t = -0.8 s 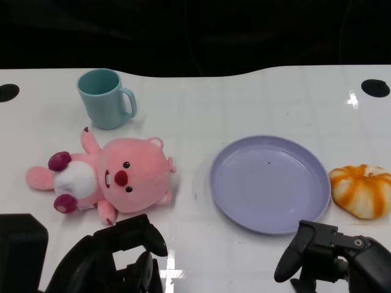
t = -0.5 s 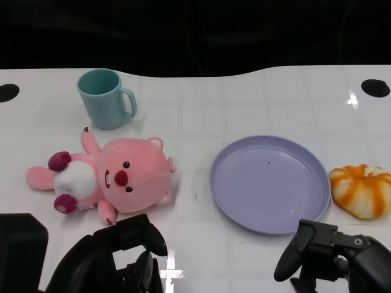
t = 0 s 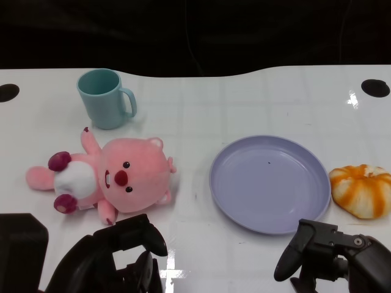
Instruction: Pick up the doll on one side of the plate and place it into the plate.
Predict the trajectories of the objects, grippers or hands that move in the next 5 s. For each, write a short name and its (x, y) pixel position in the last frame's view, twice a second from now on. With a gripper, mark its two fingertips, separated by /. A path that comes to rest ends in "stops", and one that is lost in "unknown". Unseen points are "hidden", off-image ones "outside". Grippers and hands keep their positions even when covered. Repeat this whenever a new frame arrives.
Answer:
left gripper: (148, 251)/(165, 255) (144, 243)/(155, 220) (139, 234)/(144, 184) (134, 226)/(134, 148) (111, 215)/(118, 134) (90, 205)/(103, 126) (82, 198)/(98, 137) (81, 194)/(97, 148) (82, 192)/(96, 156) (88, 195)/(101, 161) (87, 197)/(97, 162)

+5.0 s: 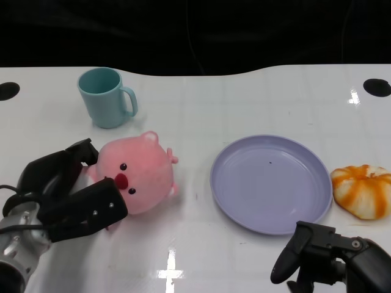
pink plush doll: (111, 178) (126, 158) (188, 149) (249, 140) (266, 152) (273, 170) (276, 177) stops
left gripper: (87, 197)/(97, 162) (104, 174)/(117, 134) (164, 166)/(174, 125) (223, 157)/(232, 115) (240, 164)/(254, 112) (245, 174)/(267, 110) (241, 177)/(264, 103) (229, 182)/(237, 110) (197, 192)/(211, 156) (174, 219)/(187, 204) (155, 249)/(162, 252)
right gripper: (288, 281)/(274, 281) (280, 277)/(266, 277) (279, 279)/(265, 279) (278, 282)/(264, 282) (277, 283)/(263, 283) (276, 285)/(262, 284) (282, 285)/(268, 284) (285, 284)/(271, 284) (285, 285)/(271, 285) (287, 284)/(273, 284) (290, 282)/(276, 282)

